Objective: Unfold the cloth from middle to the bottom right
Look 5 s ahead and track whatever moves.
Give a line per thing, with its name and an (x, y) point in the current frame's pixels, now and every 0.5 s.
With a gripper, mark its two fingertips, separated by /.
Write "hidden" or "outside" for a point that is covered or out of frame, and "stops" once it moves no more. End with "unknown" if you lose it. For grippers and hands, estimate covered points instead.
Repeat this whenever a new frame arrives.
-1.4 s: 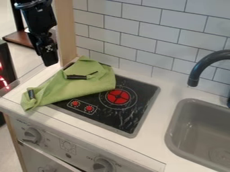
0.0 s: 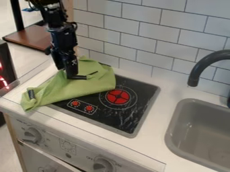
green cloth: (73, 83) (73, 83) (73, 82) (72, 83) (72, 84) (71, 86) (69, 91) (75, 97) (78, 100) stops
black robot gripper: (72, 76)/(61, 69) (73, 79)/(62, 71) (72, 81)/(65, 75) (72, 79)/(68, 76) (72, 77)/(69, 74) (77, 83)/(74, 80) (87, 99)/(83, 95) (90, 110)/(85, 105) (93, 118)/(86, 109) (98, 105)/(90, 95) (104, 85)/(95, 76)

